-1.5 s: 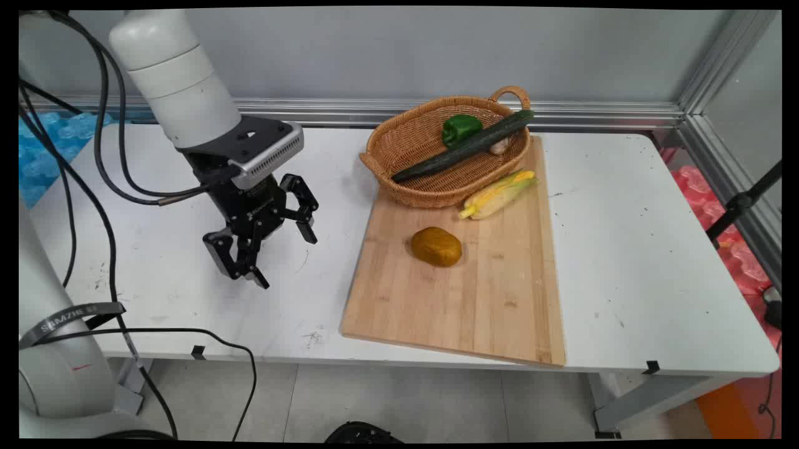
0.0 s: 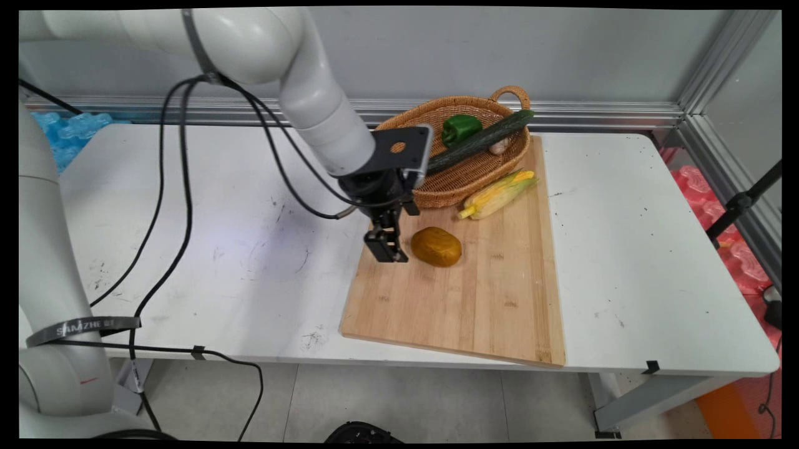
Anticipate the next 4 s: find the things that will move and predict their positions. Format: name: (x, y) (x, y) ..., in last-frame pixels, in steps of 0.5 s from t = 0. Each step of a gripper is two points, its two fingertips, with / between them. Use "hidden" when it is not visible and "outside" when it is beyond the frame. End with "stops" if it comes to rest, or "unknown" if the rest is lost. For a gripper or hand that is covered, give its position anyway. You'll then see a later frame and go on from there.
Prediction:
brown potato: (436, 247) (436, 247) (436, 247) (439, 244) (442, 207) (437, 163) (423, 123) (414, 124) (413, 141)
black robot gripper: (401, 259)/(415, 213) (420, 261)/(434, 217) (431, 262)/(444, 225) (437, 259)/(445, 228) (440, 221)/(443, 192) (438, 177)/(434, 151) (430, 134)/(418, 113) (423, 131)/(408, 114) (422, 147)/(408, 129)

